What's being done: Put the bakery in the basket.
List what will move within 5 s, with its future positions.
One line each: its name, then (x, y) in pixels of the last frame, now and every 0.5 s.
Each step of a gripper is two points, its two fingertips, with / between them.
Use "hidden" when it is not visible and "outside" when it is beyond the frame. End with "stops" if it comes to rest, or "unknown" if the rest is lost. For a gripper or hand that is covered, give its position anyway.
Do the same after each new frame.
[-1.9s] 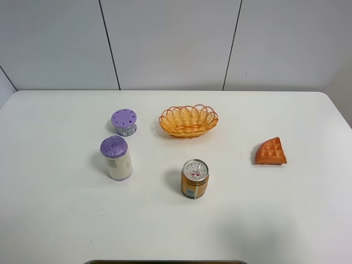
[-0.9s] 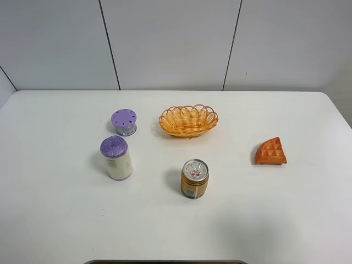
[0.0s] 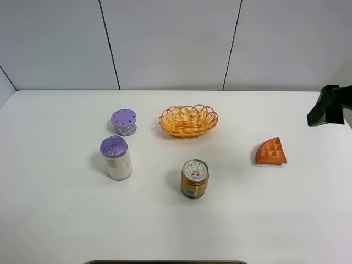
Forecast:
orange waffle wedge: (271, 152) (271, 152) (271, 152) (271, 152) (271, 152) (271, 152) (272, 152) (271, 152) (276, 140) (279, 128) (252, 98)
black robot gripper: (309, 125)/(351, 128) (289, 128)/(341, 130) (276, 138)/(321, 141) (262, 148)/(301, 151) (254, 154)/(289, 158) (252, 155)/(286, 159) (255, 155)/(283, 157) (255, 155)/(283, 157) (259, 143)/(289, 146) (262, 131)/(293, 134) (235, 101)/(267, 103)

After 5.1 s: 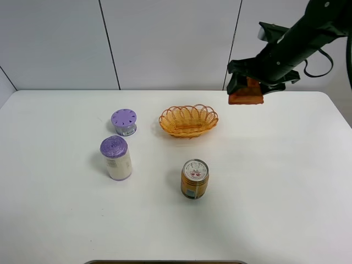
orange waffle wedge: (246, 91) (217, 90) (207, 99) (201, 107) (194, 114) (189, 120) stops
black robot gripper: (229, 94)/(261, 95) (201, 94)/(230, 96) (193, 103)/(220, 103) (187, 109)/(214, 110) (181, 114)/(207, 115) (178, 115)/(205, 116) (183, 106)/(213, 107) (210, 94)/(244, 90) (260, 70)/(306, 63) outside outside

